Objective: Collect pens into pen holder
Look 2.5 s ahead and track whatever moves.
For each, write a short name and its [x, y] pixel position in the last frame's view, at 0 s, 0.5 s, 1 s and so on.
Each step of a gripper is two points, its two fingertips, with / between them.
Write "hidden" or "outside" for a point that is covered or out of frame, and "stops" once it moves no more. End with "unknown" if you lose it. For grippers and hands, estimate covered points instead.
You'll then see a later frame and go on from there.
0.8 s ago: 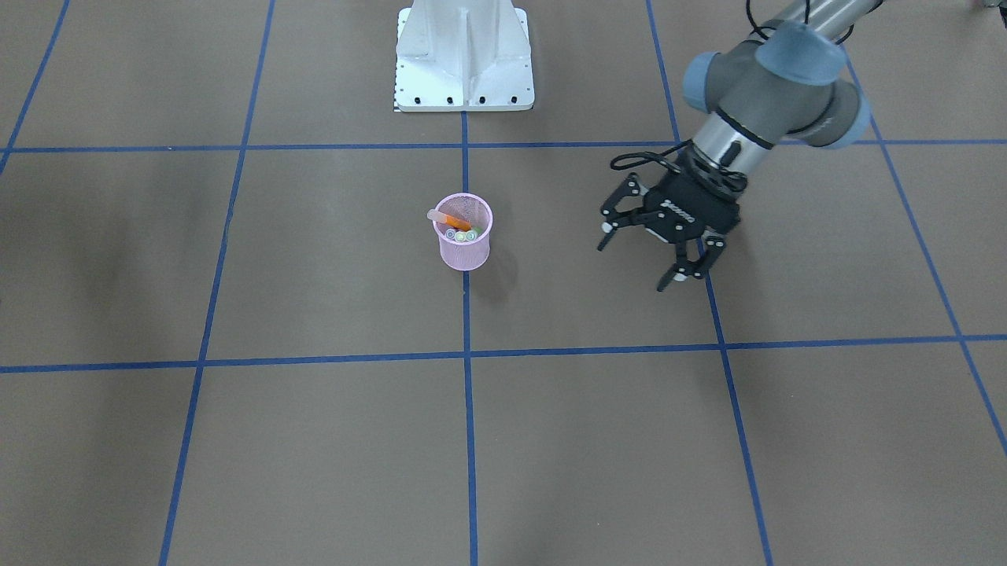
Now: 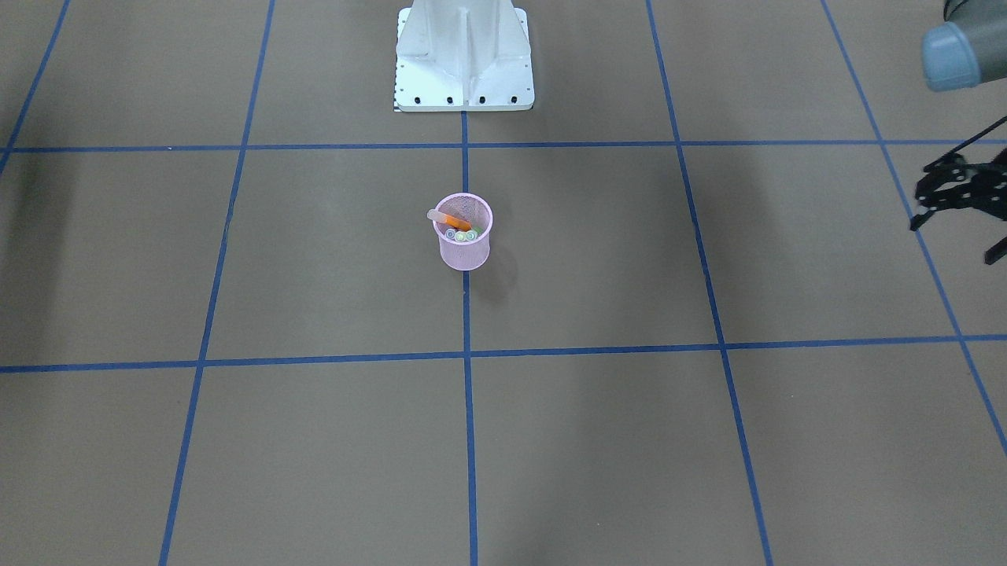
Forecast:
robot's left gripper: [980, 260]/[913, 229] outside outside stops

